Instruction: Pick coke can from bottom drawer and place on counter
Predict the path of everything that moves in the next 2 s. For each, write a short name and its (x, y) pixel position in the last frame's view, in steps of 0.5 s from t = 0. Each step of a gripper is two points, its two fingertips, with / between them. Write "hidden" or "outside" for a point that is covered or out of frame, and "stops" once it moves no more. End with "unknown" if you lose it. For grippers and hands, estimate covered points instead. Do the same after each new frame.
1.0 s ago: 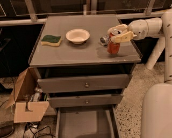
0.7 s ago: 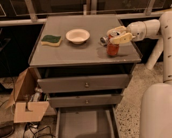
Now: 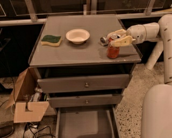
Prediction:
robot gripper: (111, 44)/(108, 36) (111, 44)/(108, 36) (111, 45)/(108, 37) (114, 46)/(108, 36) (121, 51)/(109, 33)

